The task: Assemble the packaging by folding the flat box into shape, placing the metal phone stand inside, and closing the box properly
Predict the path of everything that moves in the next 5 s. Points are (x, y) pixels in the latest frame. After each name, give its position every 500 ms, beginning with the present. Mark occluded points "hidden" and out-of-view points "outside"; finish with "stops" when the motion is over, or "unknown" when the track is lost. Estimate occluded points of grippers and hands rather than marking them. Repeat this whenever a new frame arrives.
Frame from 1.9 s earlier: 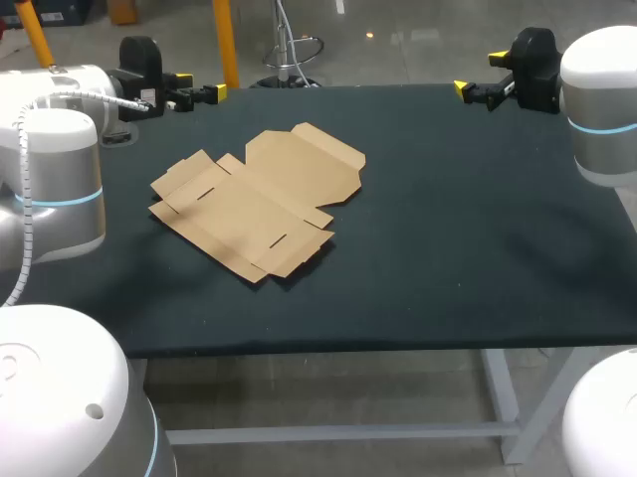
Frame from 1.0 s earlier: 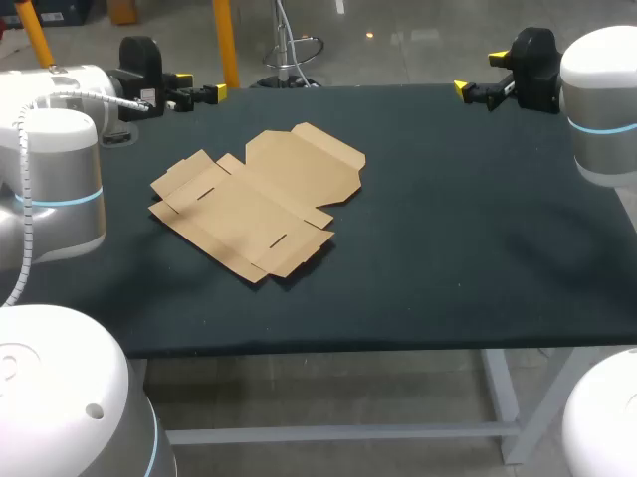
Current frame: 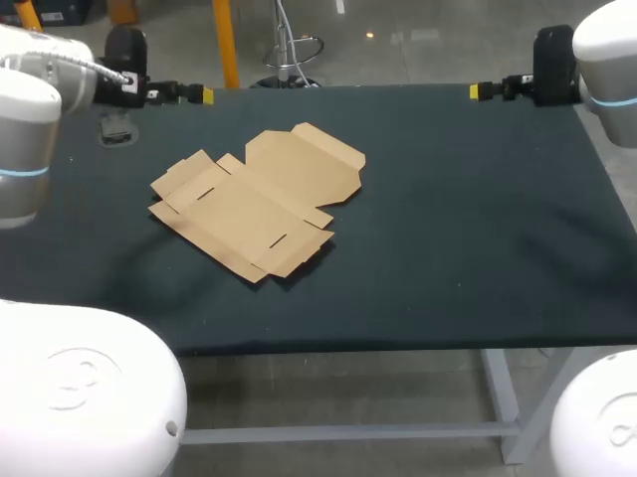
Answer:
robot's left gripper: (188, 97) (176, 105) (177, 102) (172, 105) (163, 115) (154, 136) (149, 143) (145, 150) (138, 155) (131, 158) (125, 159)
robot's right gripper: (496, 91) (494, 106) (495, 104) (480, 125) (446, 152) (412, 184) (386, 211) (363, 228) (343, 235) (332, 239) (324, 243)

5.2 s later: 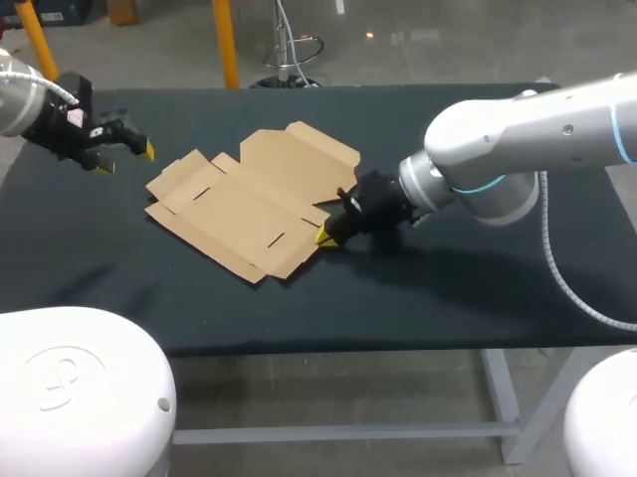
flat brown cardboard box: (256, 200) (272, 206) (282, 207) (285, 207) (289, 210) (296, 215) (302, 220) (306, 221) (304, 221) (306, 223) (310, 226)
robot's left gripper: (125, 159) (131, 159) (139, 158) (143, 158) (142, 160) (148, 159) (158, 157) (161, 158) (162, 160) (162, 160) (168, 157)
robot's right gripper: (324, 242) (351, 235) (375, 233) (371, 234) (367, 241) (385, 234) (394, 234) (397, 233) (396, 241) (394, 242) (402, 238)

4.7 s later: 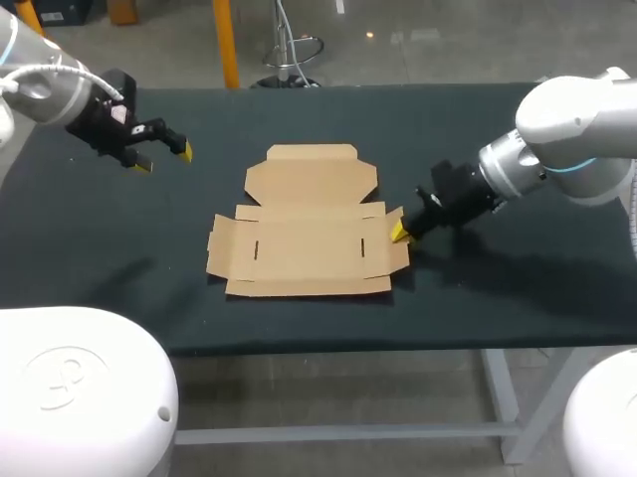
robot's left gripper: (164, 159) (170, 156) (172, 156) (176, 154) (178, 160) (185, 177) (195, 186) (197, 185) (207, 201) (209, 207) (209, 212)
robot's right gripper: (400, 238) (402, 239) (402, 238) (417, 223) (447, 189) (445, 181) (442, 185) (441, 185) (422, 187) (408, 193) (401, 205)

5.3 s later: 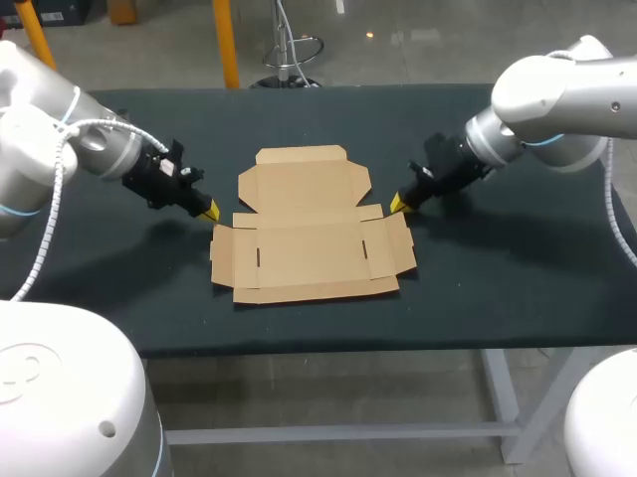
robot's left gripper: (211, 213) (213, 214) (216, 219) (219, 220) (226, 220) (229, 216) (235, 212) (240, 211) (247, 212) (253, 213) (258, 212)
robot's right gripper: (399, 209) (395, 212) (394, 211) (393, 212) (389, 210) (384, 206) (377, 201) (372, 199) (369, 198) (364, 200) (362, 204)

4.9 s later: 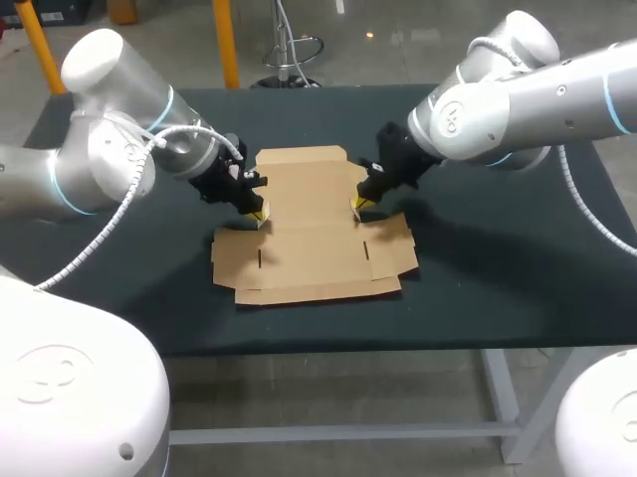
robot's left gripper: (257, 212) (262, 214) (264, 216) (255, 207) (237, 197) (219, 209) (207, 249) (204, 289) (211, 302) (226, 305) (228, 307)
robot's right gripper: (362, 203) (357, 207) (354, 214) (362, 201) (395, 196) (419, 204) (440, 241) (446, 271) (431, 286) (424, 288) (417, 289)

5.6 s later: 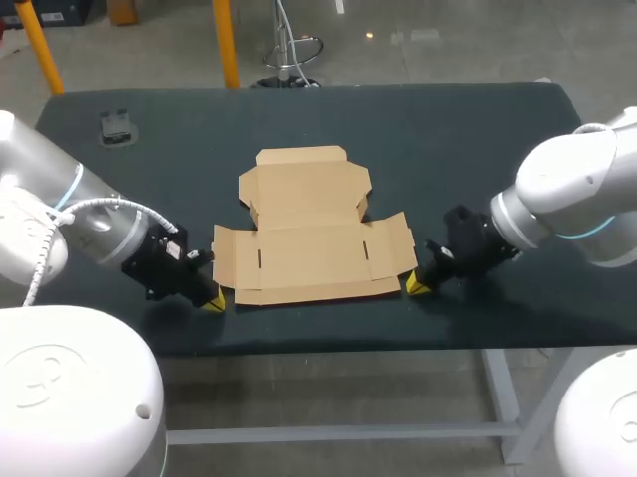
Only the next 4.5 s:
robot's left gripper: (216, 303) (225, 302) (230, 298) (229, 297) (233, 296) (238, 292) (248, 290) (260, 289) (269, 292) (271, 297)
robot's right gripper: (416, 289) (414, 288) (410, 286) (408, 284) (402, 281) (395, 276) (387, 276) (380, 280) (374, 285) (372, 288)

